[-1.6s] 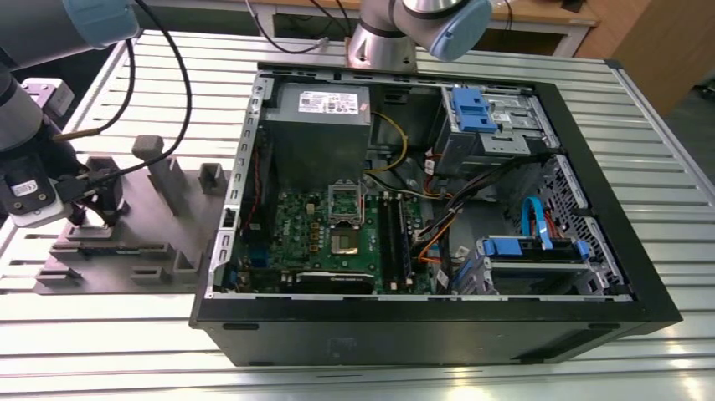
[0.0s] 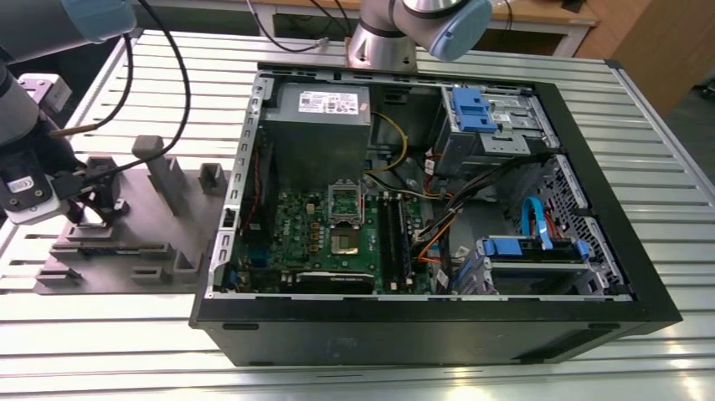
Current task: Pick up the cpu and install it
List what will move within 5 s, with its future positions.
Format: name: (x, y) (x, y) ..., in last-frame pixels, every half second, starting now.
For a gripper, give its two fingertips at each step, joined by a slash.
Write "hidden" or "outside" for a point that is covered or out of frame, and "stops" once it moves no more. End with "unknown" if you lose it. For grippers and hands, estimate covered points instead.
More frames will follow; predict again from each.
silver square CPU chip: (91, 217) (91, 217) (91, 217) (91, 216) (86, 211) (79, 203) (70, 194) (59, 182) (48, 170) (38, 159) (33, 154)
gripper: (113, 229)/(85, 229) (113, 229)/(85, 229) (113, 229)/(85, 229) (113, 228)/(85, 229) (109, 224)/(81, 225) (102, 216)/(72, 217) (93, 206)/(62, 207) (83, 195)/(51, 196) (73, 184)/(39, 184) (63, 172)/(27, 173) (56, 165)/(20, 165)

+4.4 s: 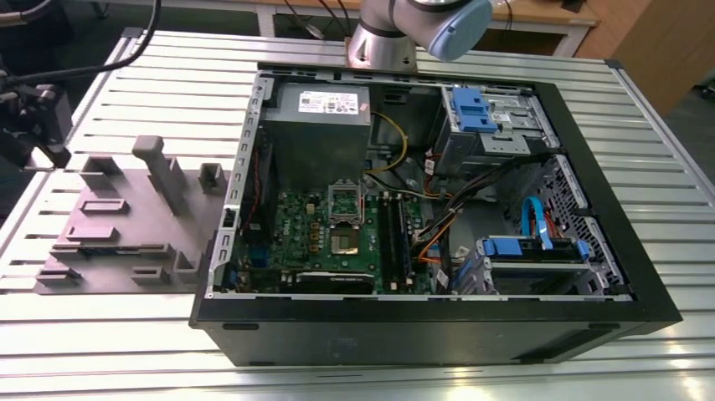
silver square CPU chip: (39, 160) (34, 155) (29, 150) (24, 145) (19, 140) (16, 136) (16, 136) (26, 136) (40, 136) (56, 136) (73, 136)
gripper: (64, 174)/(30, 175) (57, 166)/(21, 166) (53, 161)/(16, 161) (52, 161)/(15, 161) (47, 155)/(10, 156) (43, 151)/(6, 151) (44, 151)/(6, 151) (54, 151)/(16, 151) (69, 151)/(31, 151) (84, 151)/(46, 151) (99, 151)/(62, 151)

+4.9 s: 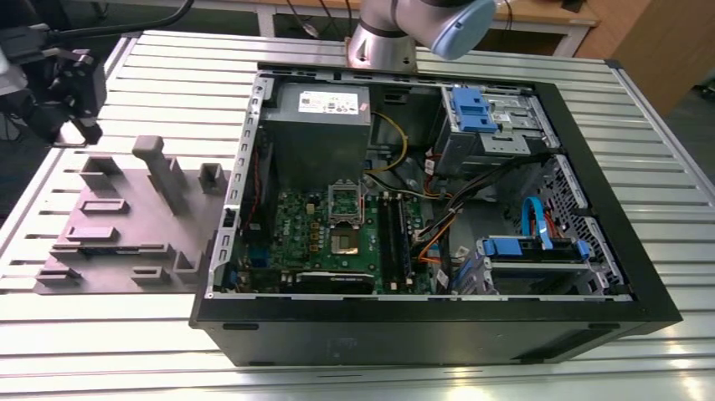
silver square CPU chip: (69, 136) (86, 136) (109, 136) (136, 137) (149, 137) (156, 137) (156, 136) (156, 136) (160, 136) (169, 136) (179, 136)
gripper: (96, 151)/(59, 151) (112, 151)/(76, 151) (141, 151)/(105, 151) (157, 151)/(121, 151) (173, 151)/(137, 151) (180, 151)/(144, 151) (180, 150)/(144, 150) (180, 150)/(144, 150) (181, 150)/(145, 150) (190, 150)/(154, 150) (203, 150)/(167, 150)

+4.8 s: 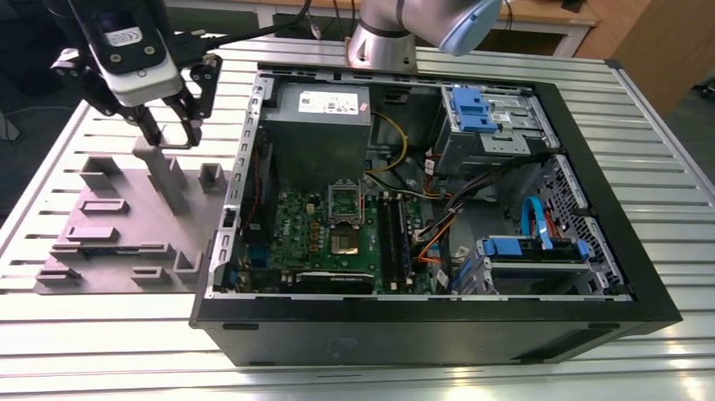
silver square CPU chip: (174, 136) (186, 136) (198, 137) (210, 137) (220, 137) (230, 138) (240, 138) (255, 139) (274, 139) (293, 140) (312, 141)
gripper: (198, 150)/(162, 150) (211, 150)/(175, 150) (222, 150)/(186, 150) (230, 150)/(195, 150) (238, 150)/(202, 150) (248, 150)/(213, 150) (262, 150)/(227, 150) (276, 150)/(241, 151) (294, 151)/(259, 151) (314, 151)/(280, 151) (334, 151)/(300, 152)

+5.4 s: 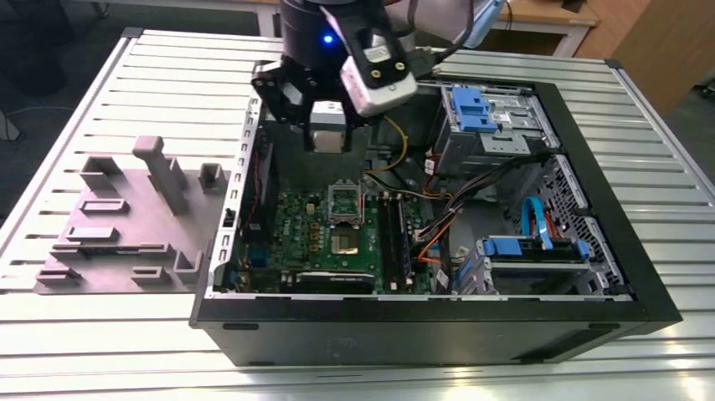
silver square CPU chip: (327, 141) (333, 143) (338, 146) (343, 148) (349, 150) (350, 155) (350, 159) (349, 165) (348, 170) (348, 174) (347, 179)
gripper: (350, 152)/(317, 152) (368, 152)/(335, 152) (370, 152)/(337, 152) (370, 154)/(337, 154) (370, 158)/(337, 158) (369, 164)/(337, 164) (369, 169)/(337, 169) (368, 174)/(337, 174) (368, 179)/(337, 180) (367, 184)/(337, 184) (367, 188)/(337, 188)

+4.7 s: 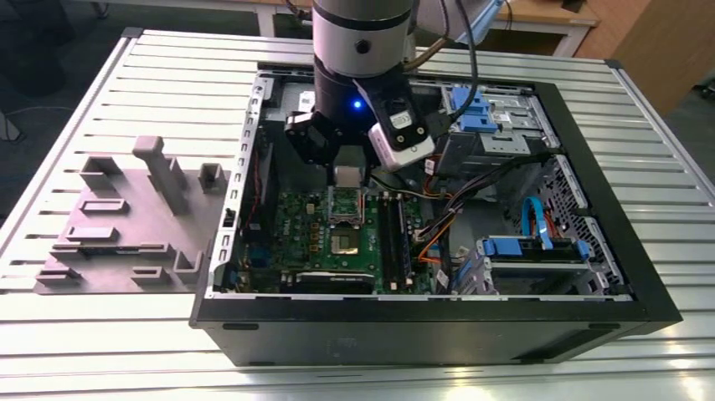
silver square CPU chip: (347, 176) (347, 181) (347, 187) (347, 192) (346, 197) (346, 204) (345, 208) (345, 212) (345, 216) stops
gripper: (367, 185)/(337, 186) (367, 190)/(337, 190) (367, 194)/(337, 195) (366, 200)/(337, 201) (366, 208)/(337, 208) (366, 213)/(337, 213) (365, 217)/(337, 217) (365, 221)/(337, 221) (364, 225)/(336, 225) stops

